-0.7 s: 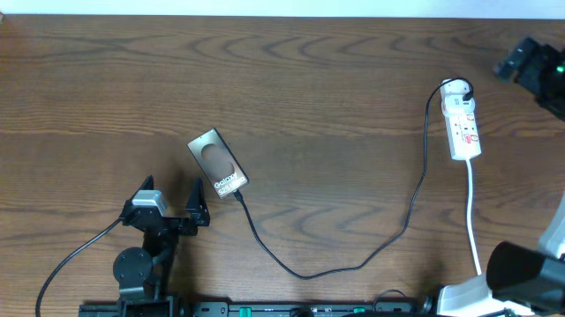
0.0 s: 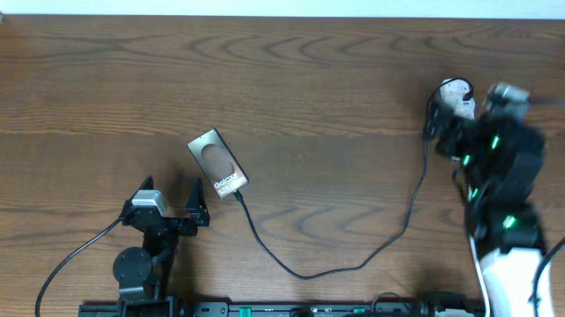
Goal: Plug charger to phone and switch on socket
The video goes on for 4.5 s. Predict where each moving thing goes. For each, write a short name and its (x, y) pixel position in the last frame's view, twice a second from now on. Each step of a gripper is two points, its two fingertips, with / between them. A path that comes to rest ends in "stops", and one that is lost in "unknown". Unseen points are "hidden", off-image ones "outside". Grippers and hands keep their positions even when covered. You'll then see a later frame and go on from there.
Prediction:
robot's right gripper: (432, 107)/(478, 120) (419, 164)/(463, 171) (415, 179)/(465, 180) stops

